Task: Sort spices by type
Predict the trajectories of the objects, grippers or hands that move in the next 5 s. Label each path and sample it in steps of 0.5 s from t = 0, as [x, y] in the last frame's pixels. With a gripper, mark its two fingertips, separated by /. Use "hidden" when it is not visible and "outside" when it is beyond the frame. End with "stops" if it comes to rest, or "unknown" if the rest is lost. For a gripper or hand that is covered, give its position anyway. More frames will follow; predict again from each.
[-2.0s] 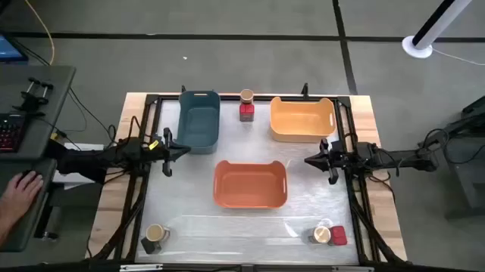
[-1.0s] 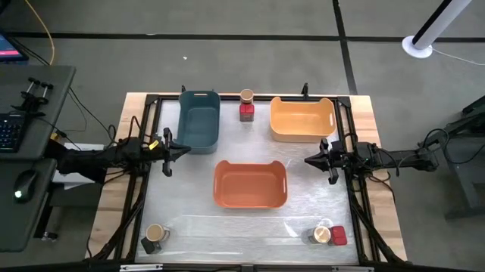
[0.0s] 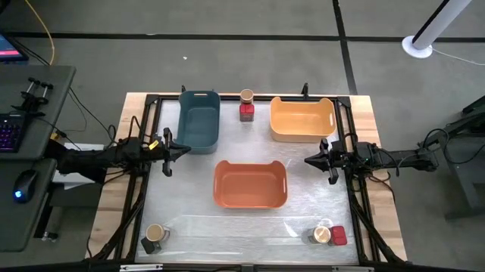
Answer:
dark green spice box: [333, 155] [333, 155] [333, 155] [333, 155] [333, 155] [333, 155] [333, 155] [333, 155] [329, 155] [325, 156] [320, 157]
robot's right gripper: [304, 161]/[304, 161] [304, 161]/[304, 161] [304, 156]/[304, 156] [319, 126]/[319, 126] [330, 127]/[331, 127] [335, 150]/[350, 150] [328, 148]/[342, 147] [328, 153]/[342, 151] [317, 155]/[331, 153] [314, 159]/[326, 156] [318, 158]/[323, 157]

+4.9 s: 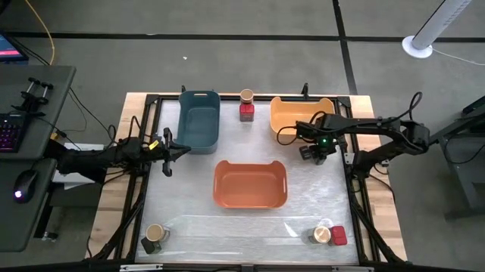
dark green spice box: [321, 156] hidden [318, 115] [317, 117] [316, 120] stops
robot's left gripper: [191, 149]/[191, 149] [191, 149]/[191, 149] [191, 149]/[191, 149] [191, 149]/[191, 149] [191, 149]/[191, 149] [191, 149]/[191, 149] [191, 149]/[191, 149] [190, 148]/[190, 148] [167, 122]/[167, 122] [194, 134]/[193, 139] [192, 201]/[190, 207]
robot's right gripper: [318, 157]/[323, 156] [303, 144]/[308, 142] [316, 114]/[322, 113] [315, 119]/[320, 118] [312, 119]/[321, 118] [312, 107]/[321, 105] [269, 114]/[275, 108] [246, 133]/[250, 126] [241, 128]/[246, 123] [262, 136]/[267, 129] [290, 149]/[294, 141]

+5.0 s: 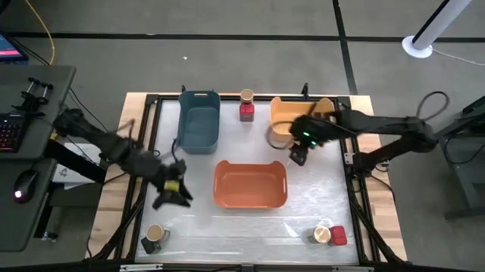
spice jar with tan lid: [158, 233] [158, 233] [158, 233] [165, 223] [173, 213] [180, 205] hidden [185, 188] hidden hidden hidden
robot's left gripper: [192, 201]/[190, 207] [171, 227]/[171, 227] [151, 235]/[151, 235] [156, 235]/[156, 235] [166, 223]/[166, 223] [182, 197]/[182, 197] [185, 185]/[185, 185] [181, 180]/[180, 189] [185, 178]/[182, 195] [185, 175]/[182, 192] [189, 178]/[187, 195]
robot's right gripper: [290, 149]/[294, 141] [288, 164]/[290, 159] [275, 161]/[275, 160] [274, 161]/[274, 161] [274, 161]/[274, 161] [274, 161]/[274, 161] [272, 160]/[272, 160] [270, 158]/[270, 158] [268, 152]/[273, 147] stops

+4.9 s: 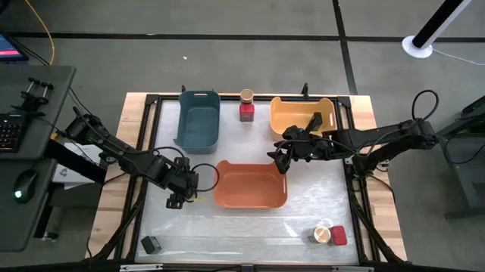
spice jar with tan lid: hidden hidden [189, 197] hidden hidden [192, 104] [191, 103] [191, 103] [190, 104] [191, 110] [191, 110]
robot's left gripper: [189, 178]/[187, 195] [189, 181]/[187, 197] [193, 184]/[190, 197] [190, 105]/[196, 116] [189, 99]/[199, 104] [186, 103]/[197, 105] [185, 100]/[196, 101] [185, 100]/[196, 101] [182, 99]/[196, 100] [182, 98]/[196, 99] [197, 99]/[210, 103]

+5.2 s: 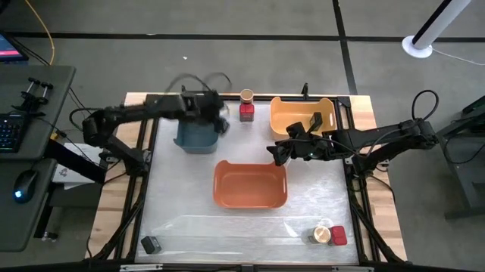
robot's left gripper: [213, 115]/[224, 123] [198, 184]/[202, 199] [157, 219]/[168, 229] [143, 256]/[143, 256] [142, 250]/[142, 250] [146, 247]/[146, 247] [149, 245]/[149, 245] [163, 221]/[163, 221] [189, 197]/[189, 197] [191, 186]/[191, 186] [186, 189]/[194, 191]

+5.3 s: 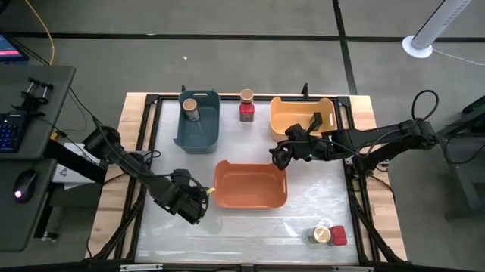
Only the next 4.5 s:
dark green spice box: hidden hidden hidden hidden [220, 176] [232, 180] hidden [236, 134] [243, 129] [248, 129]
robot's left gripper: [183, 192]/[195, 192] [186, 198]/[198, 196] [187, 196]/[194, 196] [189, 168]/[193, 169] [222, 177]/[224, 180] [231, 176]/[231, 182] [234, 175]/[233, 181] [232, 138]/[235, 143] [240, 123]/[244, 127] [246, 126]/[247, 131]
robot's right gripper: [269, 150]/[277, 144] [270, 151]/[277, 144] [270, 151]/[277, 144] [265, 145]/[271, 138] [269, 144]/[273, 137] [269, 144]/[274, 137] [269, 144]/[274, 138] [269, 133]/[275, 128] [269, 132]/[275, 127] [269, 139]/[274, 129]

